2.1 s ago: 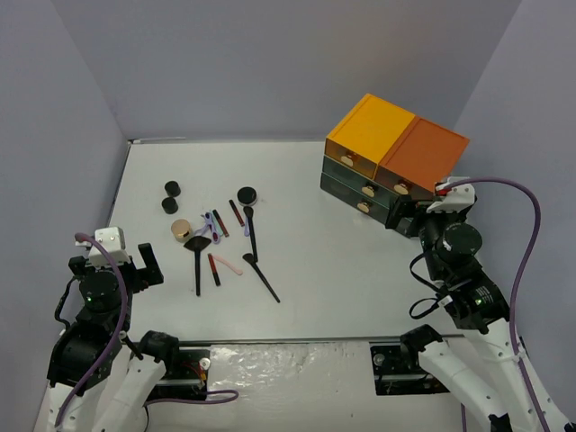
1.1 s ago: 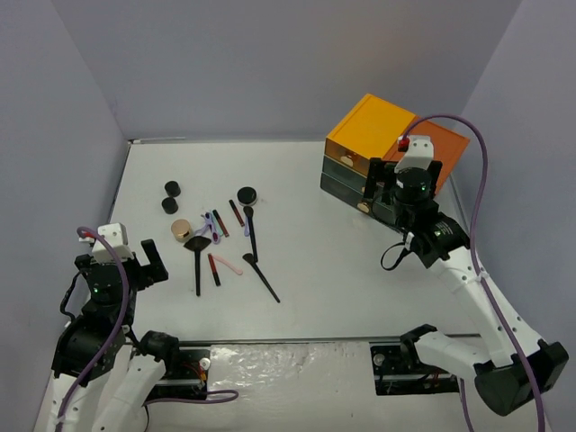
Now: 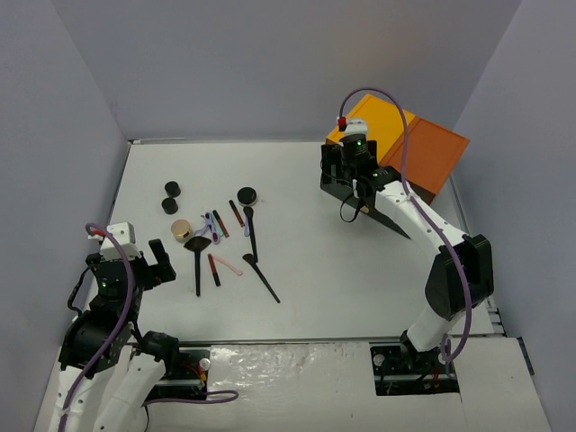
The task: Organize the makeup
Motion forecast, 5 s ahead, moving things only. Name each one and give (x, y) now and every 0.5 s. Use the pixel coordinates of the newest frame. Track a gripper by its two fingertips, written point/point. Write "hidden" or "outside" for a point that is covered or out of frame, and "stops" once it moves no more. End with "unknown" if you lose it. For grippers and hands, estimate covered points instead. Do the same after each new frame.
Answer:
clear drawer with gold knob: (360, 148) (360, 148) (360, 148) (355, 154) (355, 154) (353, 156) (347, 162) (341, 170) stops
robot's left gripper: (129, 263)/(166, 255) (129, 263)/(166, 254) (130, 263)/(167, 254) (130, 262)/(167, 254) (130, 262)/(167, 254) (130, 262)/(167, 254) (130, 262)/(168, 254) (131, 261)/(169, 253) (132, 261)/(169, 253) (168, 234)/(201, 228) (204, 222)/(223, 217)
robot's right gripper: (328, 171)/(356, 169) (325, 171)/(351, 166) (322, 172)/(348, 164) (316, 182)/(340, 172) (318, 175)/(344, 163) (322, 166)/(348, 155) (313, 181)/(337, 169) (305, 192)/(327, 178) (302, 195)/(324, 180) (329, 162)/(360, 148) (349, 178)/(383, 165)

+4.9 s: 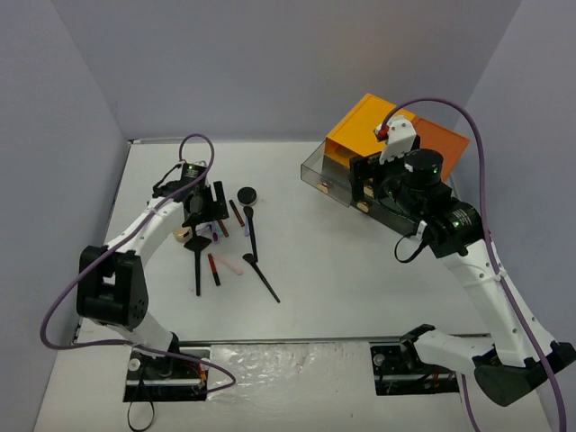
purple eyelash curler: (208, 229) (208, 229) (208, 229) (208, 229) (208, 226) (206, 214) (216, 194) (234, 177) (243, 175) (248, 173) (267, 167)
red lip gloss tube with black cap: (220, 223) (220, 223) (220, 223) (224, 222) (228, 221) (233, 218) stops
robot's left gripper: (201, 222)/(224, 217) (206, 225)/(222, 221) (204, 221)/(219, 218) (208, 219)/(219, 216) (211, 221)/(218, 219) (214, 214)/(217, 213) (220, 180)/(223, 178) (233, 157)/(236, 155) (246, 160)/(248, 158) (250, 163)/(254, 160) (208, 180)/(237, 170)
robot's right gripper: (348, 175)/(382, 162) (350, 185)/(384, 172) (348, 189)/(381, 174) (345, 191)/(376, 176) (344, 193)/(376, 177) (342, 194)/(373, 178) (302, 192)/(325, 177) (252, 198)/(267, 184) (244, 194)/(255, 184) (251, 186)/(251, 186) (279, 179)/(279, 179)

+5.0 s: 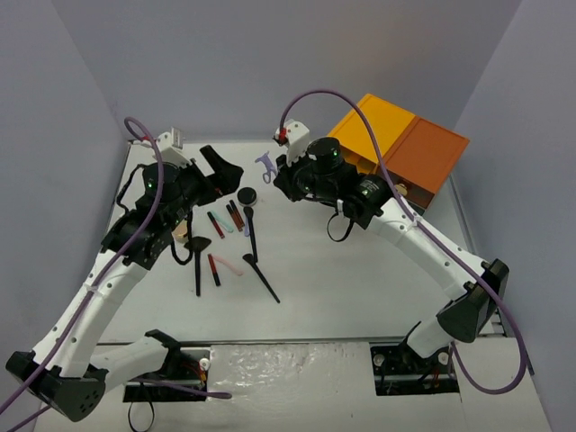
purple eyelash curler: (267, 167) hidden (337, 175) hidden hidden (341, 178) (336, 175) (334, 174) stops
robot's left gripper: (212, 180)/(241, 169) (160, 214)/(194, 205) (155, 229)/(190, 222) (151, 238)/(186, 233) (149, 250)/(184, 244) stops
robot's right gripper: (275, 181)/(275, 181) (343, 159)/(343, 159) (335, 165)/(346, 159) (268, 177)/(284, 167) (328, 166)/(345, 163) (347, 159)/(362, 158) (335, 170)/(348, 169) (332, 171)/(343, 170) (335, 166)/(340, 166) (346, 160)/(346, 160) (342, 159)/(342, 159)

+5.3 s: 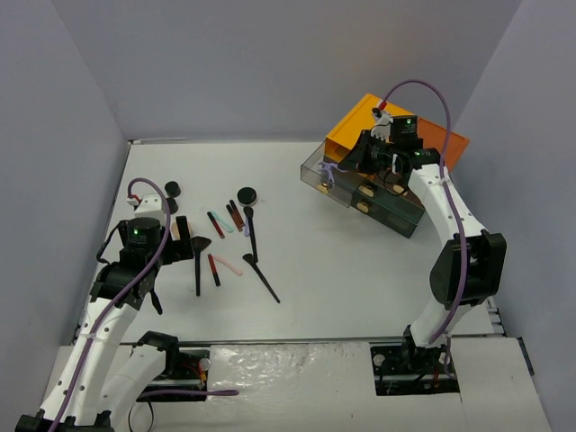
robot's left gripper: (151, 246)/(186, 242) (151, 246)/(186, 242) (152, 246)/(187, 242) (147, 246)/(183, 241) (141, 247)/(177, 240) (139, 247)/(174, 240) stops
robot's right gripper: (338, 165)/(338, 165) (338, 165)/(348, 167) (300, 161)/(324, 154) (242, 219)/(263, 209) (237, 239)/(245, 236) (231, 265)/(236, 260) (227, 272)/(233, 265) (222, 273)/(230, 266) (222, 273)/(230, 267) (228, 274)/(234, 271) (230, 277)/(239, 272)

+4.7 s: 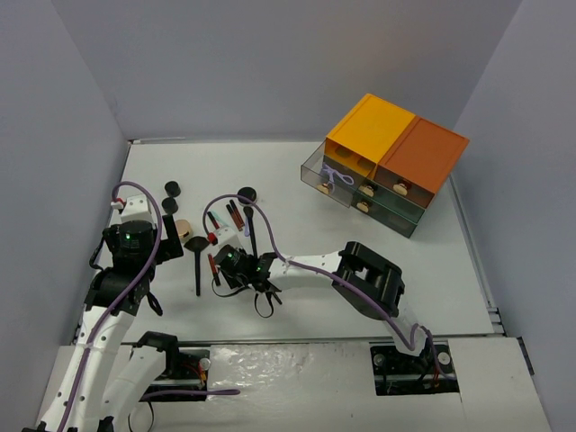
pink eyebrow razor: hidden hidden hidden hidden (333, 124) hidden (361, 179) hidden hidden hidden hidden
robot's left gripper: (134, 248)/(170, 240) (134, 248)/(170, 240) (134, 248)/(170, 240) (134, 248)/(171, 240) (141, 248)/(176, 240) (151, 248)/(186, 242) (179, 227)/(210, 218) (221, 209)/(240, 199) (228, 217)/(235, 211) (226, 225)/(233, 219) (221, 231)/(230, 223)
robot's right gripper: (230, 276)/(236, 272) (231, 279)/(239, 273) (232, 281)/(236, 279) (234, 270)/(236, 269) (325, 141)/(327, 140) (345, 160)/(351, 157) (338, 158)/(366, 149) (348, 172)/(380, 163) (347, 179)/(380, 169) (347, 184)/(380, 173) (346, 187)/(379, 175)

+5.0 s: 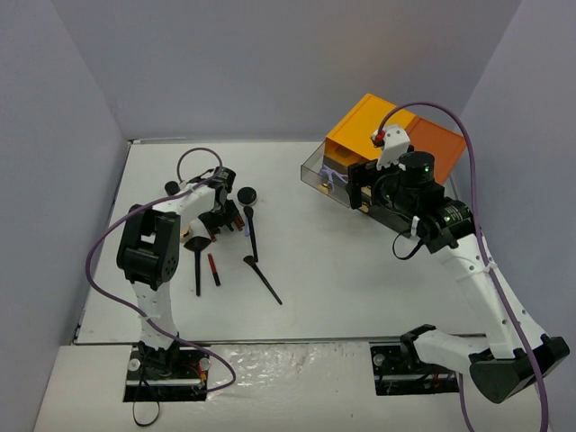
mint green eyebrow razor: hidden hidden hidden hidden (261, 200) (269, 195) (282, 190) (343, 160) hidden (340, 181) (340, 180)
red lip gloss tube with black cap: (209, 228) (210, 228) (210, 228) (212, 227) (215, 226) (220, 224) (227, 221) (229, 220) (229, 220) (229, 220) hidden
robot's left gripper: (222, 230)/(230, 223) (224, 228)/(226, 227) (221, 224)/(223, 223) (244, 200)/(246, 200) (261, 203)/(263, 204) (268, 201)/(271, 202) (253, 194)/(281, 204) (215, 203)/(247, 202) (214, 216)/(246, 212) (237, 209)/(245, 208) (244, 224)/(245, 224)
robot's right gripper: (345, 187)/(379, 175) (346, 187)/(379, 175) (335, 190)/(366, 177) (288, 186)/(311, 177) (258, 190)/(276, 185) (263, 183)/(267, 182) (279, 177)/(279, 177) (338, 141)/(338, 141) (325, 162)/(343, 156) (341, 152)/(379, 142) (348, 179)/(384, 170)

